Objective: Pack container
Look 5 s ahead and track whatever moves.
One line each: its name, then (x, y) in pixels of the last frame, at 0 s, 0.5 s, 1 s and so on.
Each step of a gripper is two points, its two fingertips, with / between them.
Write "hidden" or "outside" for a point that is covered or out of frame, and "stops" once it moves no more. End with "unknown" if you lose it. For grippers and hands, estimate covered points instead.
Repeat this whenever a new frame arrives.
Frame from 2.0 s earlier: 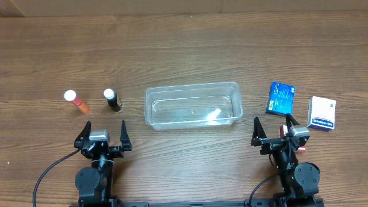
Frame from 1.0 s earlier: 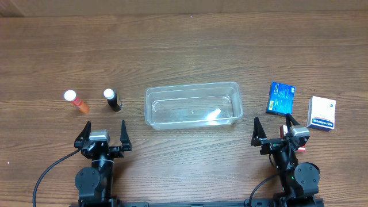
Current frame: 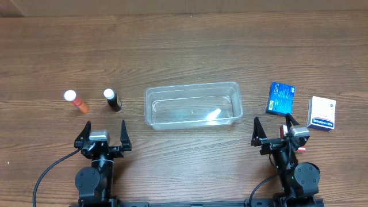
dark bottle with white cap: (113, 100) (113, 100) (113, 100) (113, 100) (113, 100) (113, 100) (111, 100) hidden hidden (158, 100) (158, 100)
left gripper: (89, 121)/(124, 120) (89, 122)/(123, 120) (94, 112)/(120, 118) (106, 89)/(113, 113) (117, 79)/(119, 102) (113, 84)/(114, 104) (120, 91)/(121, 100) (161, 81)/(161, 92) (159, 88)/(159, 99) (148, 71)/(150, 89) (73, 69)/(81, 87)
right gripper: (256, 117)/(287, 114) (257, 125)/(275, 113) (257, 132)/(257, 108) (252, 126)/(250, 106) stops

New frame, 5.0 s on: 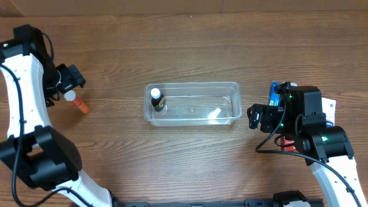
orange tube with white cap: (76, 102) (78, 100) (99, 86) (141, 103) (158, 114) stops
blue box: (281, 99) (281, 99) (281, 99) (281, 99) (281, 99) (281, 99) (281, 99) (280, 100) (279, 101) (258, 103) (236, 106)
left gripper: (73, 69)/(81, 87) (79, 91)/(70, 103) (99, 80)/(95, 91) (142, 97)/(139, 108) (159, 105)/(157, 115) (156, 83)/(156, 102) (114, 56)/(123, 83) (107, 51)/(117, 79) stops
right gripper: (252, 128)/(250, 108) (252, 128)/(250, 108) (252, 128)/(250, 108) (252, 128)/(250, 108) (252, 128)/(250, 108) (255, 124)/(254, 104) (272, 97)/(274, 79) (273, 95)/(284, 86) (270, 99)/(291, 102) (248, 97)/(269, 100) (227, 96)/(247, 97)

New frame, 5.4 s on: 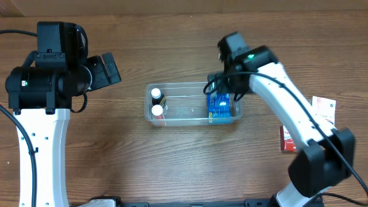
white Hansaplast box: (322, 113) (322, 113) (322, 113) (321, 113) (305, 93) (219, 88) (198, 103) (195, 106) stops
right gripper: (209, 95)/(230, 95) (294, 99)/(307, 88) (320, 104)/(337, 99) (311, 109)/(333, 115) (294, 95)/(317, 98) (210, 93)/(231, 90) (188, 102)/(209, 102) (189, 102)/(210, 102) (259, 109)/(271, 92) (277, 125)/(301, 137) (280, 127)/(306, 144)

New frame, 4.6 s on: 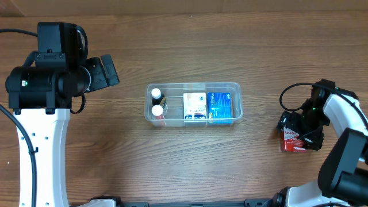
red Panadol box: (293, 139) (297, 138) (284, 125) (278, 119) (278, 119) (278, 114) (276, 100) (221, 105) stops
left gripper: (107, 55)/(117, 83) (107, 55)/(117, 83) (107, 56)/(117, 84) (107, 56)/(117, 84) (107, 56)/(117, 84) (108, 56)/(117, 85) (108, 56)/(117, 85) (108, 57)/(117, 85) (108, 58)/(117, 86) (109, 67)/(118, 95) (113, 96)/(120, 124)
right gripper: (281, 128)/(306, 146) (279, 127)/(306, 143) (277, 116)/(299, 134) (275, 106)/(297, 123) (271, 106)/(292, 120) (270, 105)/(289, 116) (269, 91)/(287, 102) (210, 102)/(232, 103) (207, 94)/(233, 98) (228, 84)/(230, 59) (265, 117)/(268, 91)

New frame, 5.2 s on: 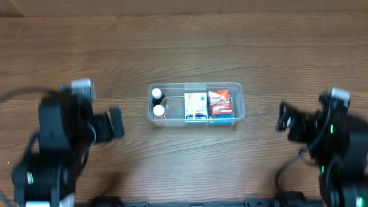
left gripper: (115, 108)/(120, 136) (120, 136)/(123, 167) (120, 137)/(123, 167) (120, 137)/(123, 167) (120, 137)/(123, 167) (120, 136)/(124, 167) (100, 124)/(124, 136) (92, 118)/(128, 119) (96, 120)/(131, 121) stops
right gripper: (280, 130)/(283, 103) (276, 144)/(287, 122) (272, 128)/(295, 117) (268, 115)/(302, 112) (264, 116)/(297, 112) (261, 116)/(293, 113) stops

